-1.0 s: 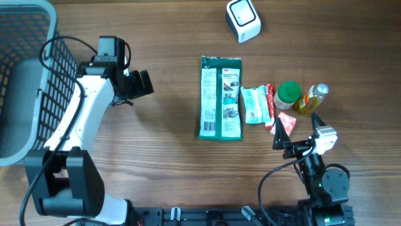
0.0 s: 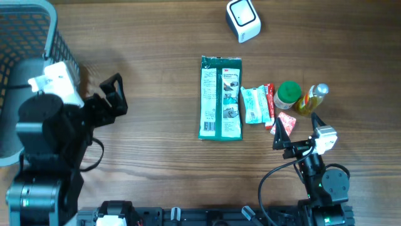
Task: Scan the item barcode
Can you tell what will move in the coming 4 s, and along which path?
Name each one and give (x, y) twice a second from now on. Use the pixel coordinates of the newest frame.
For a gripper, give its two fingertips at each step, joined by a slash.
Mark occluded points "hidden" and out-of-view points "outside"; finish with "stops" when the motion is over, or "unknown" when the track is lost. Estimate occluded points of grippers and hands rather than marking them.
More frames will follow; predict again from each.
robot's left gripper: (75, 83)/(114, 72) (87, 121)/(122, 112) (72, 109)/(112, 114) (96, 107)/(130, 113) (113, 115)/(142, 116) (115, 119)/(145, 120) stops

